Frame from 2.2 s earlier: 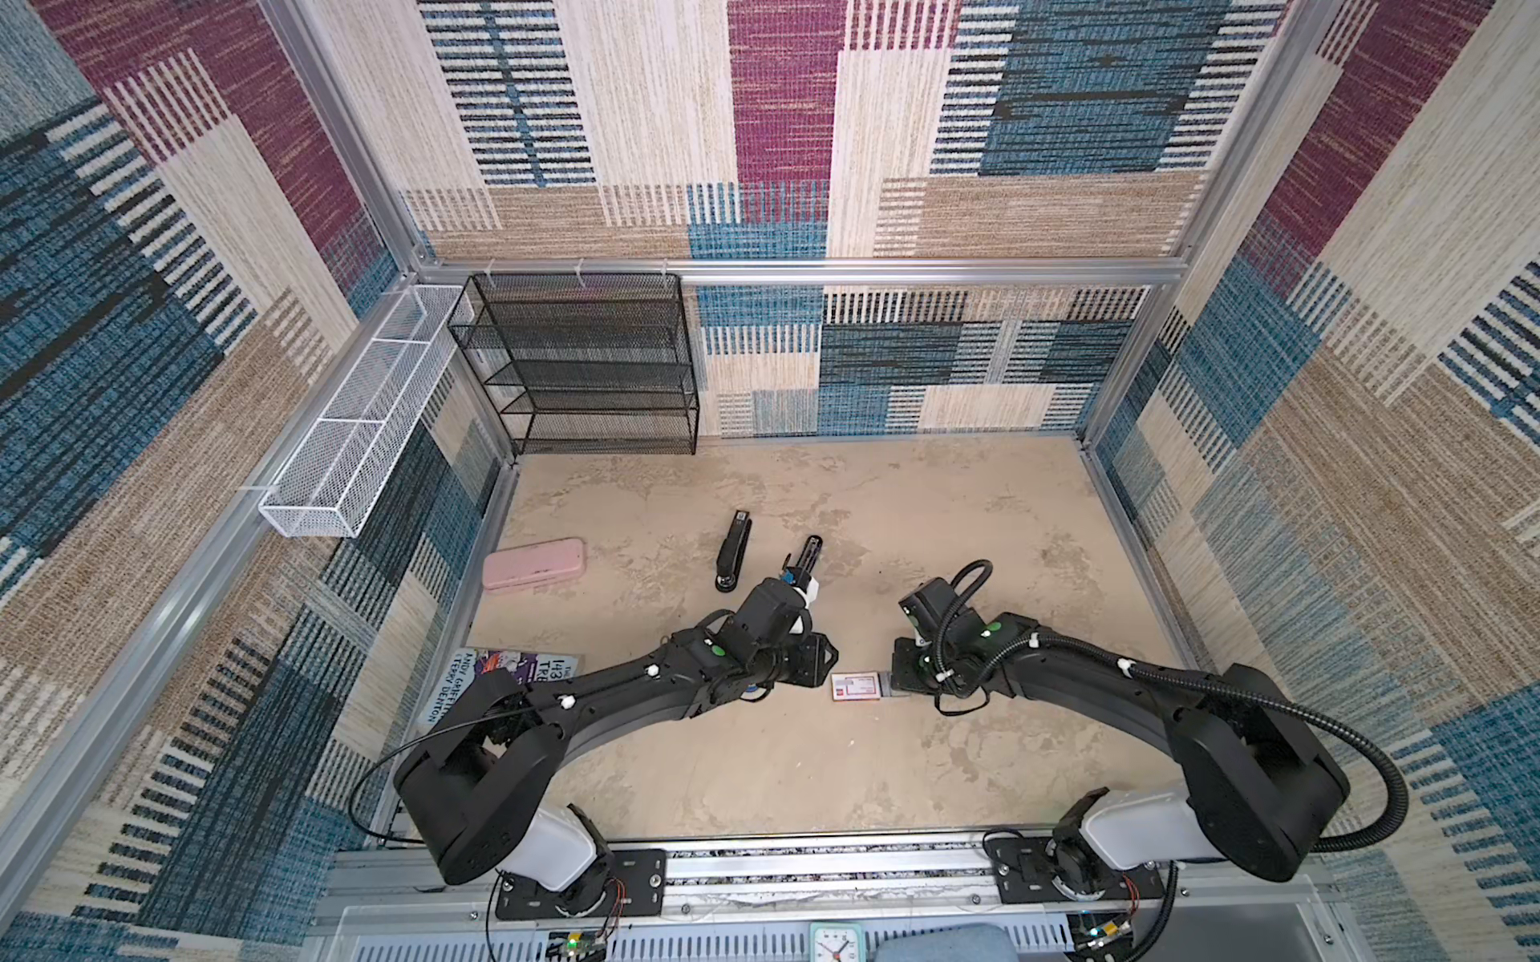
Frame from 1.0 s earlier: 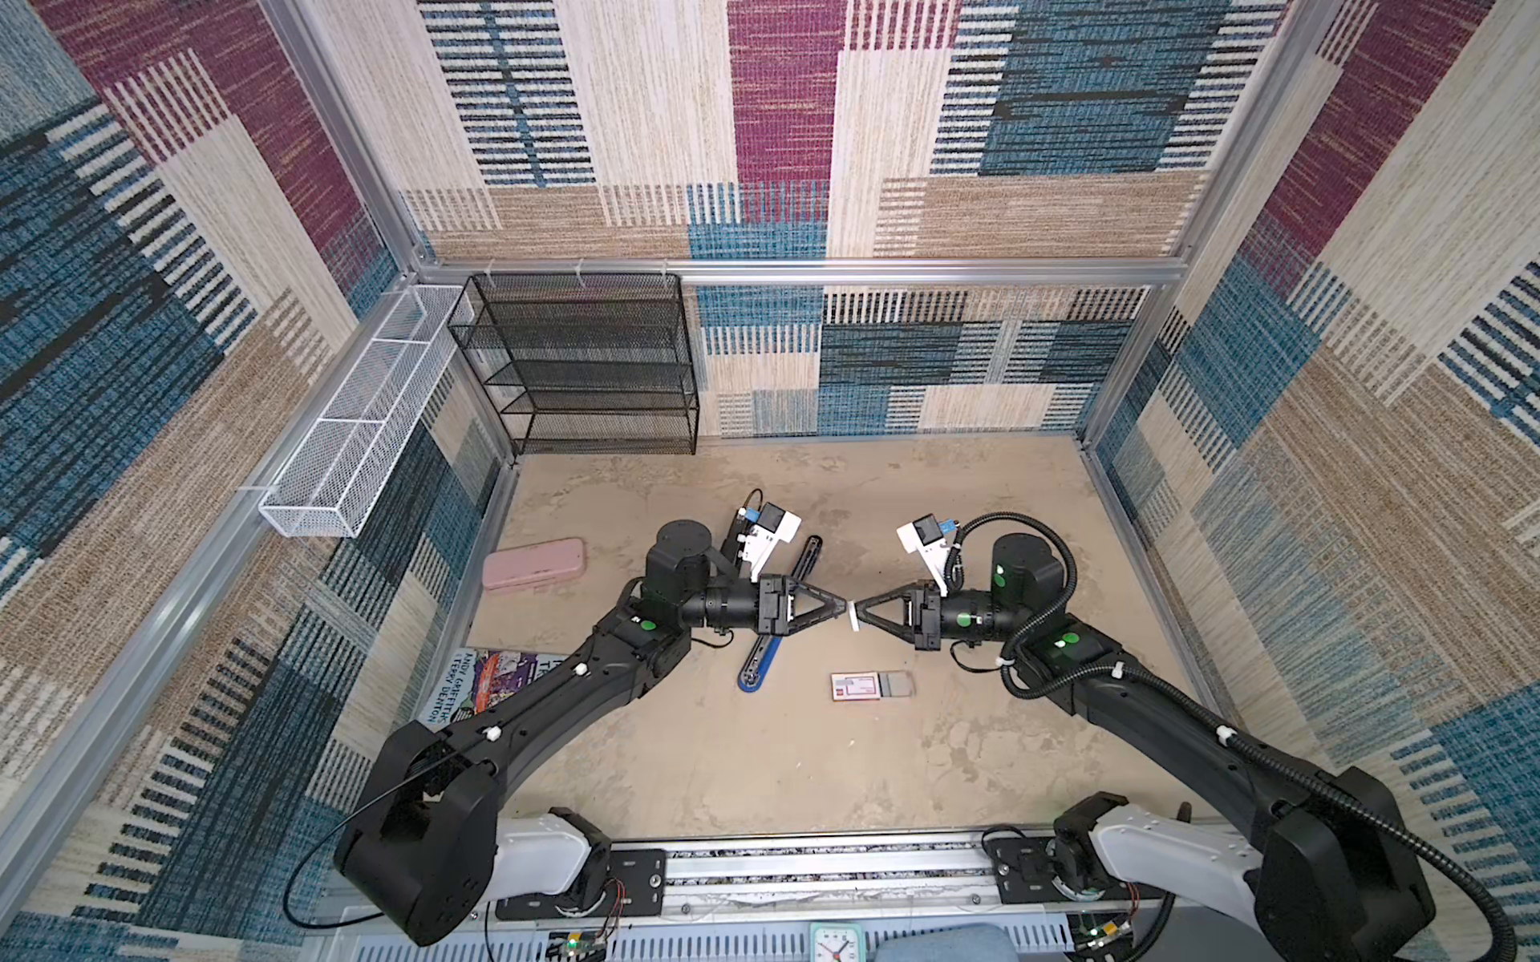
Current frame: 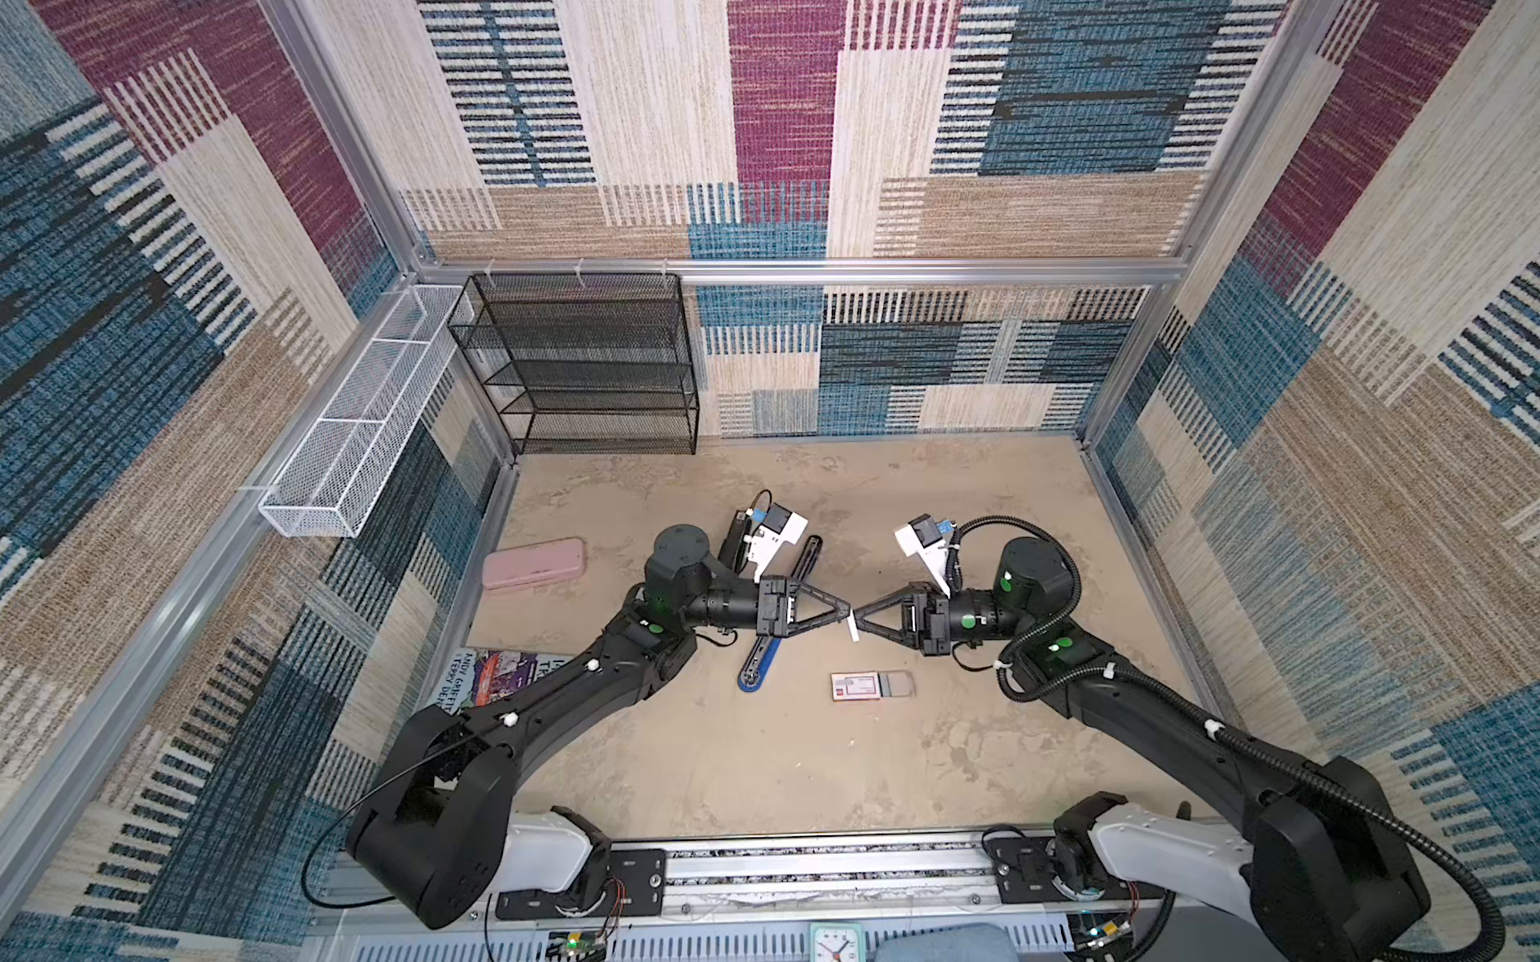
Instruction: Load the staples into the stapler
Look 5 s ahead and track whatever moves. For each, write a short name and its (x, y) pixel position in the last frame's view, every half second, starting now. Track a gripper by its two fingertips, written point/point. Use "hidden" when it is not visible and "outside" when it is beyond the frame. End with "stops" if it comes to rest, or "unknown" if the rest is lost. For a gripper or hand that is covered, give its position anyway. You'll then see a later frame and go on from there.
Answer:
silver staple strip: (852, 625) (854, 628) (854, 629) (855, 630) (856, 632) (858, 630) (859, 625) (871, 627) (890, 640) (897, 673) (895, 681)
robot's left gripper: (845, 609)/(848, 611) (849, 610)/(851, 611) (851, 607)/(853, 607) (855, 609)/(857, 609) (855, 611)/(857, 612) (855, 615)/(858, 617) (849, 623)/(855, 625) (838, 611)/(846, 612) (810, 631)/(825, 630) (811, 642)/(826, 640) (811, 646)/(825, 644)
robot's right gripper: (852, 618)/(852, 618) (852, 619)/(852, 619) (852, 620)/(852, 620) (853, 622)/(853, 621) (855, 622)/(855, 622) (855, 624)/(855, 624) (857, 619)/(857, 618) (859, 607)/(859, 607) (902, 639)/(903, 639) (898, 668)/(899, 668) (899, 674)/(900, 675)

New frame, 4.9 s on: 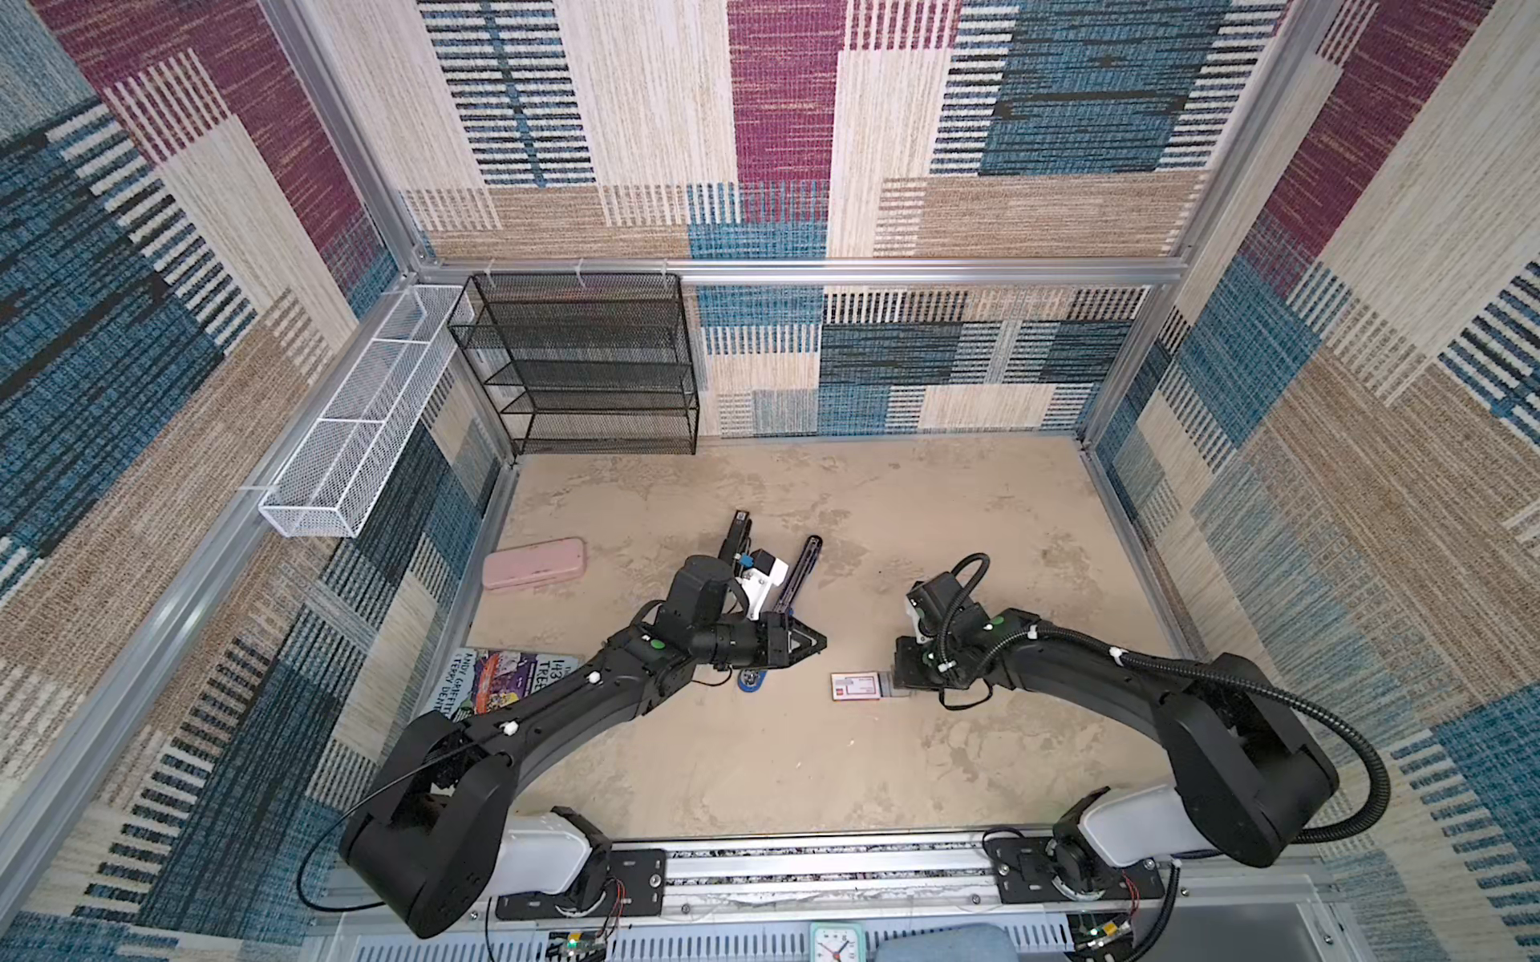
silver staple strip: (895, 681) (893, 685) (891, 685) (890, 685) (888, 648) (866, 633) (854, 634) (854, 635) (854, 635) (850, 633) (809, 620)
robot's left gripper: (811, 645)/(825, 643) (811, 648)/(825, 646) (812, 650)/(826, 648) (812, 649)/(826, 647) (813, 632)/(827, 630) (824, 602)/(832, 601) (850, 618)/(853, 619) (854, 615)/(855, 616) (854, 618)/(855, 618) (853, 618)/(853, 618) (815, 594)/(820, 595)
robot's right gripper: (899, 674)/(900, 674) (900, 679)/(901, 679) (894, 680)/(904, 681) (899, 688)/(900, 688) (895, 655)/(896, 655) (862, 624)/(862, 624) (855, 635)/(855, 635) (855, 637)/(855, 636) (855, 634)/(855, 634) (859, 632)/(859, 629) (876, 615)/(884, 615)

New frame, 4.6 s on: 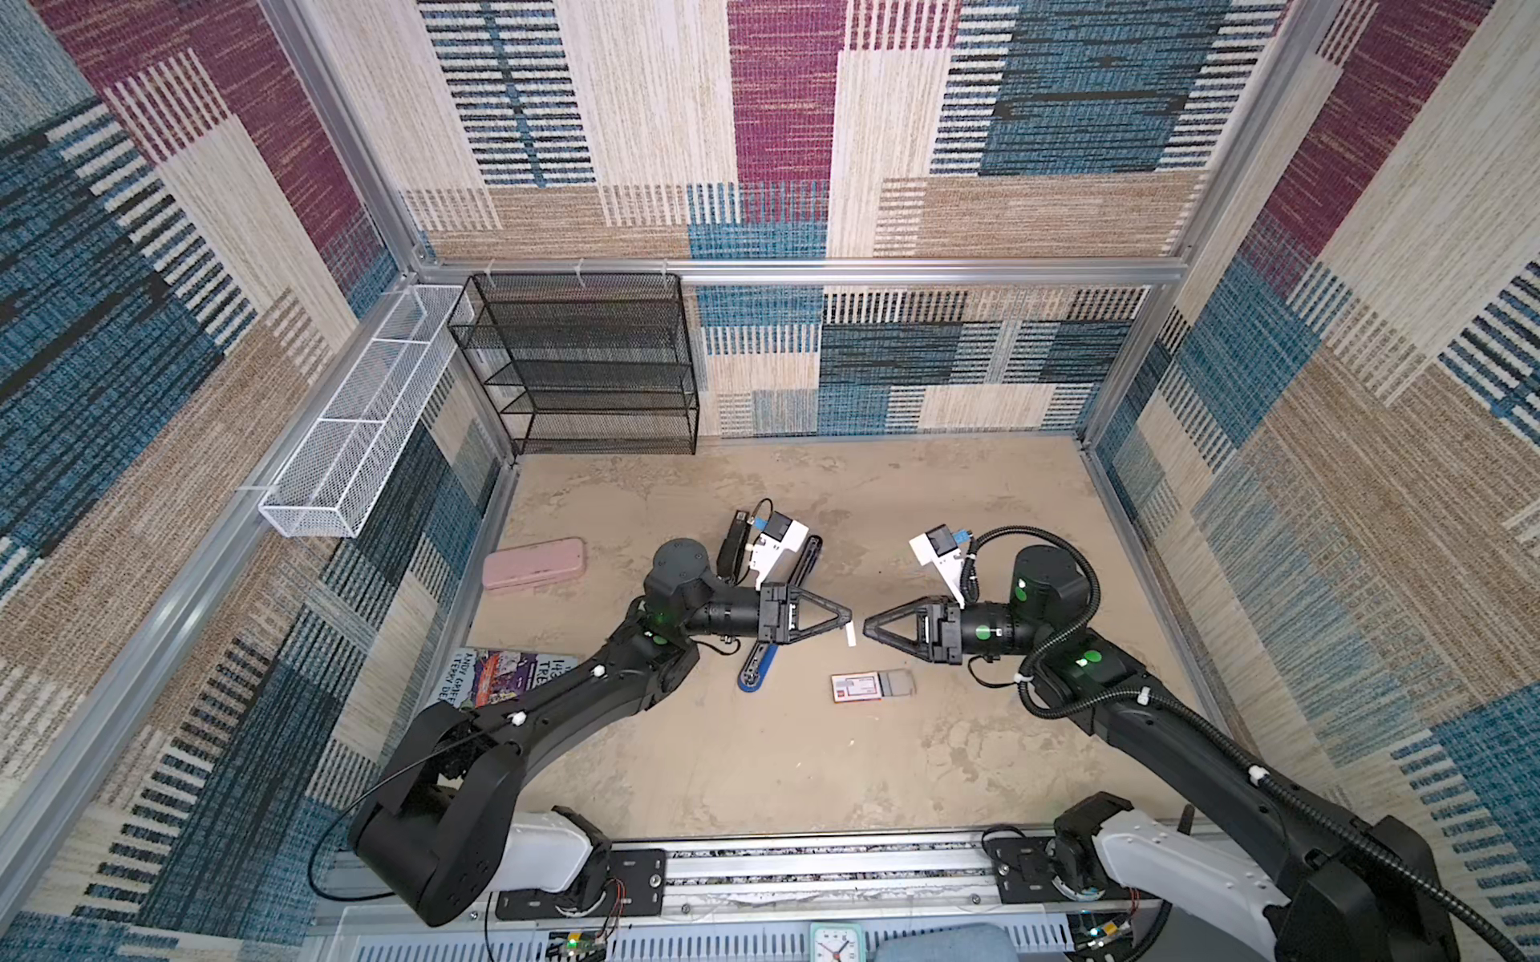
silver staple strip: (849, 633) (794, 616) (780, 611) hidden hidden hidden hidden hidden hidden hidden hidden
robot's left gripper: (848, 616)/(849, 616) (790, 603)/(797, 604) (767, 596)/(774, 597) (779, 598)/(786, 600) (776, 604)/(783, 606) (769, 609)/(784, 615) (766, 590)/(786, 598) (760, 603)/(779, 610) (748, 619)/(768, 626) (742, 639)/(762, 646) (724, 666)/(744, 673)

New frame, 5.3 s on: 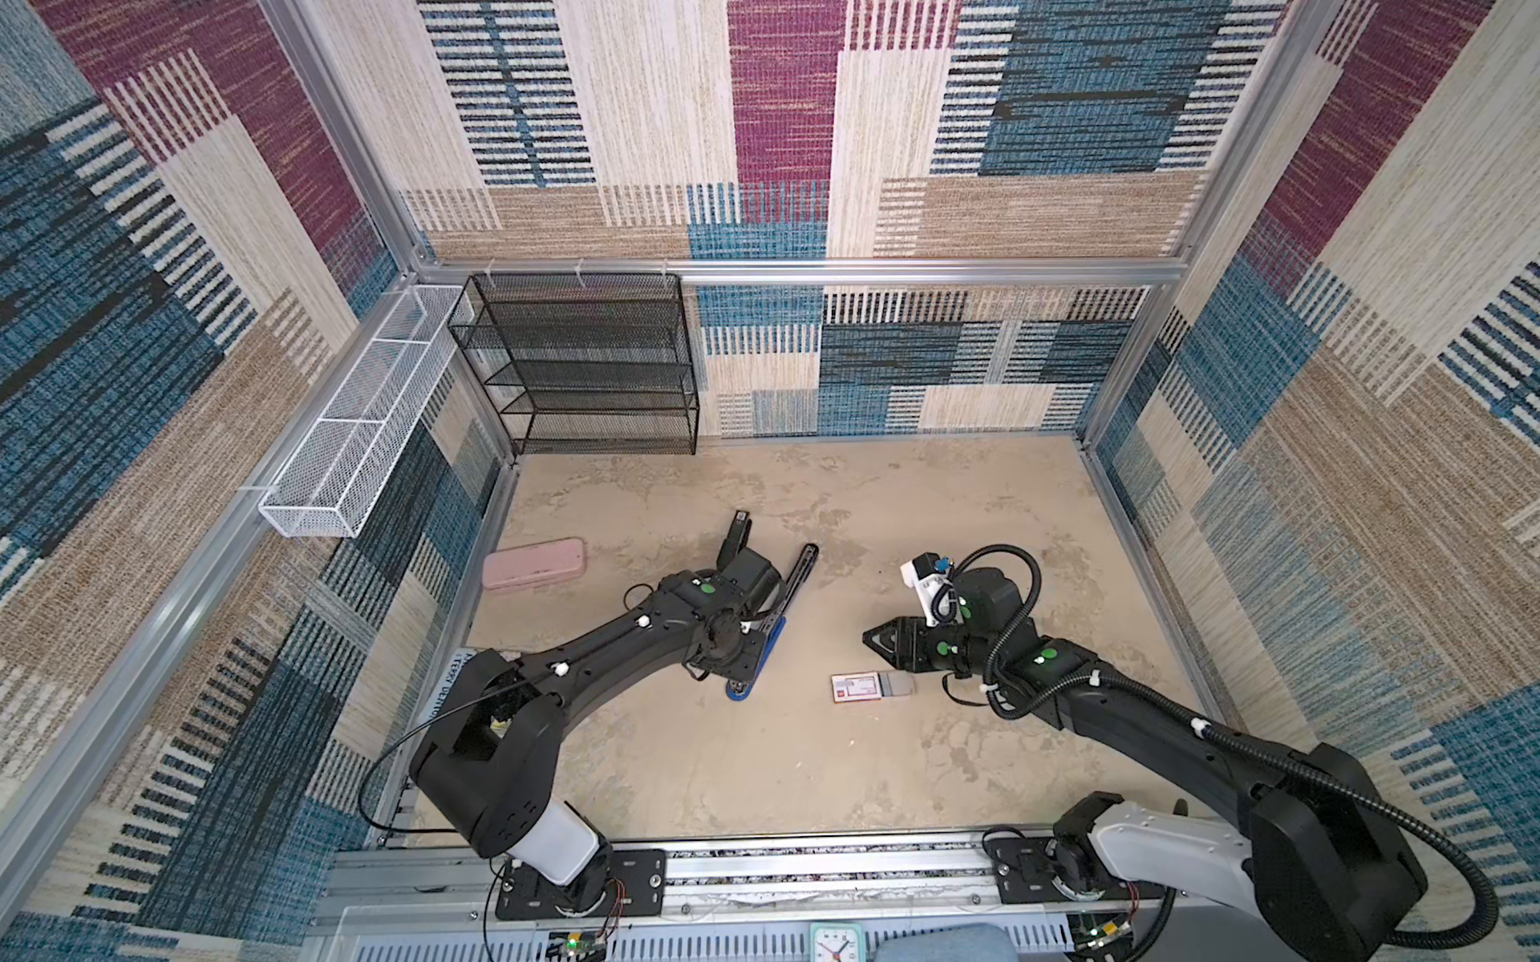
blue stapler: (772, 623) (771, 625) (771, 625) (777, 631) (790, 646) (798, 651) stops
robot's left gripper: (721, 658)/(743, 665) (764, 593)/(794, 601) (785, 585)/(806, 592) (795, 591)/(808, 597) (812, 600)/(825, 607) (822, 604)/(842, 615) (776, 623)/(800, 634) (734, 684)/(758, 695) (748, 705)/(767, 717) (760, 703)/(765, 707) (767, 689)/(775, 695)
robot's right gripper: (864, 638)/(880, 637) (866, 616)/(894, 620) (873, 605)/(901, 613) (862, 587)/(888, 601) (843, 569)/(856, 587) (835, 567)/(840, 578) (837, 569)/(840, 579) (835, 566)/(839, 576) (834, 565)/(838, 576) (833, 567)/(837, 577) (824, 555)/(831, 563)

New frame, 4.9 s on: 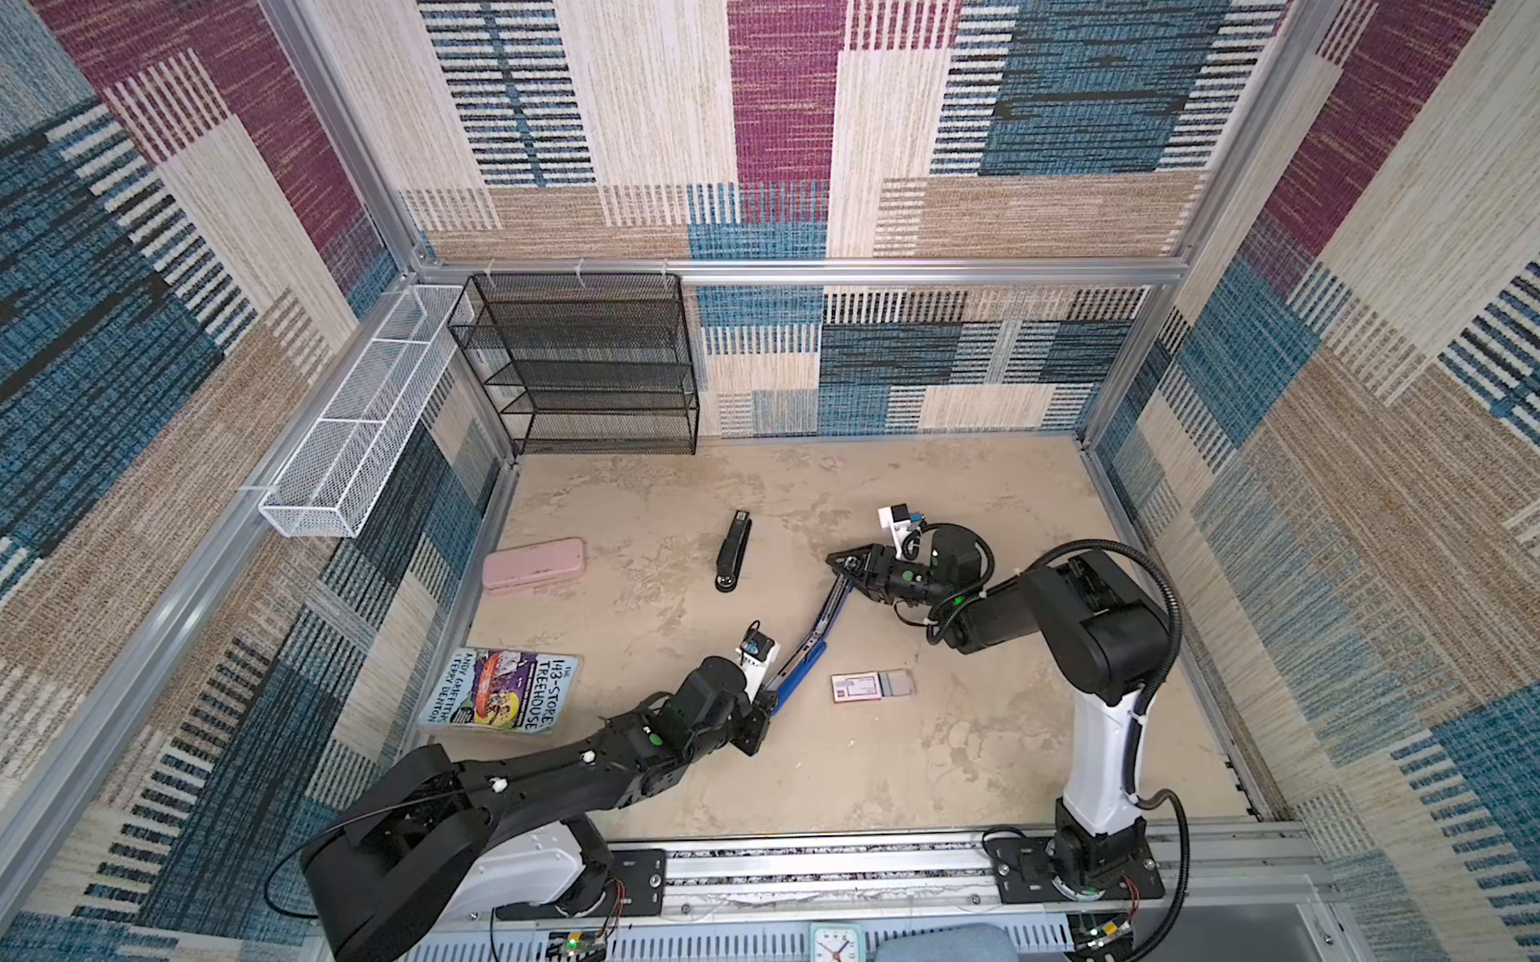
blue stapler: (801, 657) (805, 649) (805, 646) (801, 642) (795, 638) (791, 637) (788, 634) (774, 622) (793, 586) (802, 576) (803, 578)
robot's left gripper: (766, 690)/(774, 695) (773, 678)/(781, 684) (775, 673)/(783, 678) (775, 665)/(783, 671) (773, 657)/(781, 661) (773, 649)/(781, 653) (770, 645)/(778, 649) (752, 642)/(761, 646) (777, 609)/(785, 612) (776, 606)/(794, 614) (776, 574)/(803, 584)
robot's right gripper: (828, 558)/(834, 566) (809, 553)/(819, 558) (798, 559)/(812, 561) (783, 568)/(800, 566) (772, 577)/(791, 573) (768, 583)/(790, 578) (762, 591)/(787, 587) (788, 595)/(815, 594) (839, 596)/(868, 600) (857, 597)/(887, 602) (860, 598)/(889, 602)

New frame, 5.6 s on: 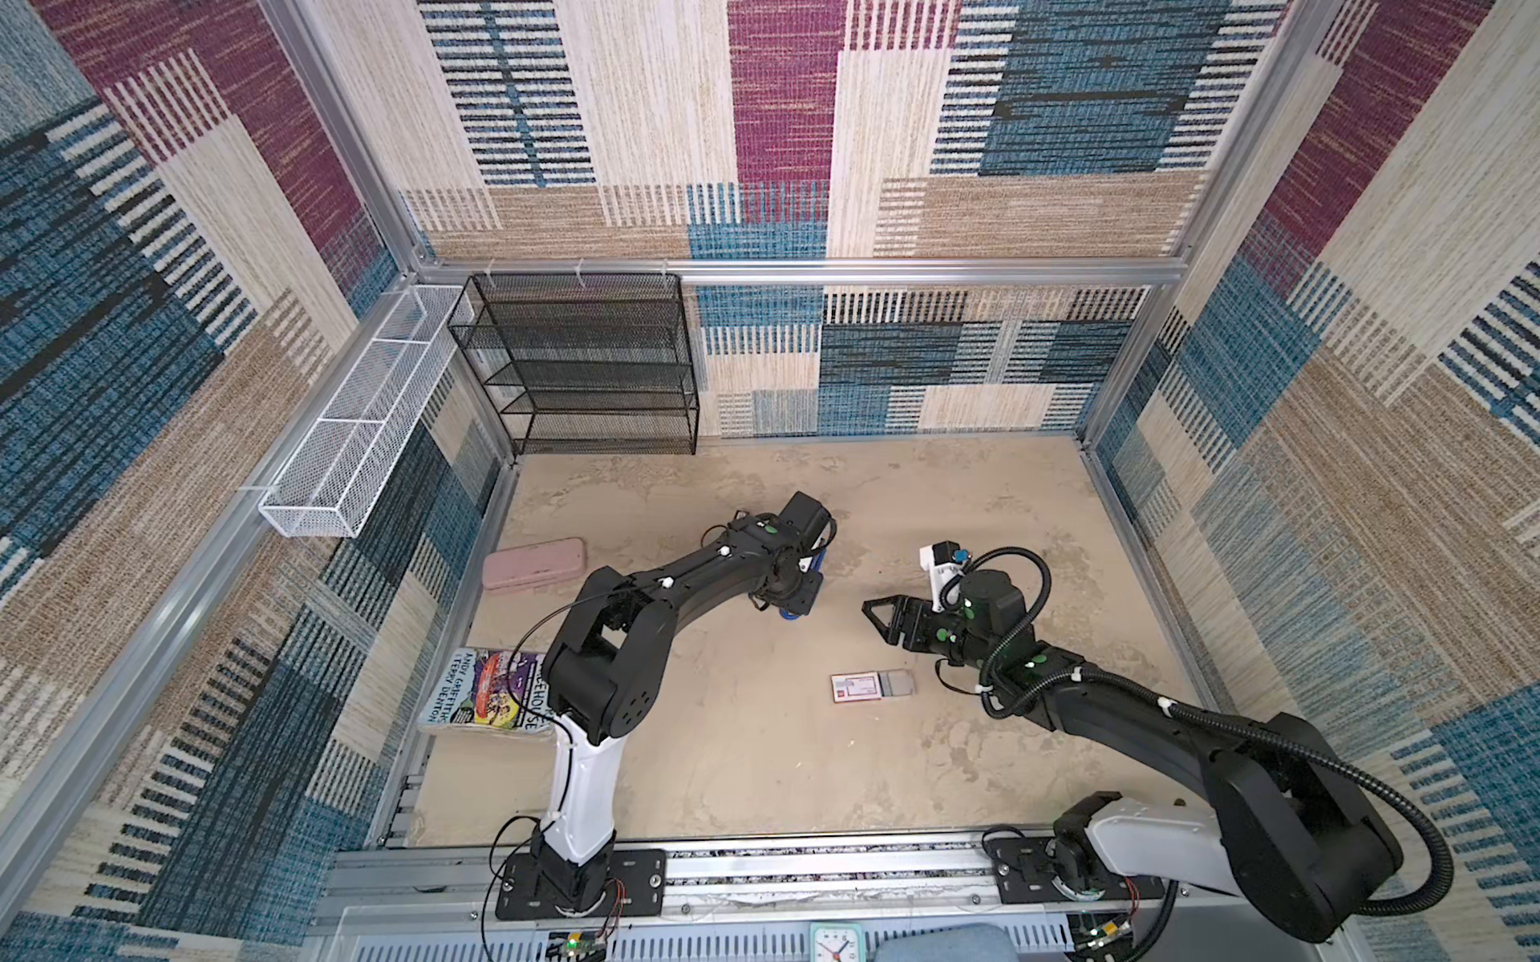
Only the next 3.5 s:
robot's left gripper: (784, 594)/(802, 601) (791, 592)/(805, 599) (791, 576)/(809, 583) (773, 561)/(797, 570) (709, 589)/(769, 603) (618, 607)/(684, 606) (567, 605)/(628, 596) (581, 604)/(633, 599)
robot's right gripper: (865, 606)/(894, 610) (866, 608)/(895, 612) (868, 606)/(896, 611) (870, 602)/(905, 607) (872, 583)/(918, 586) (915, 544)/(974, 550) (1022, 560)/(1089, 582) (1025, 569)/(1090, 588)

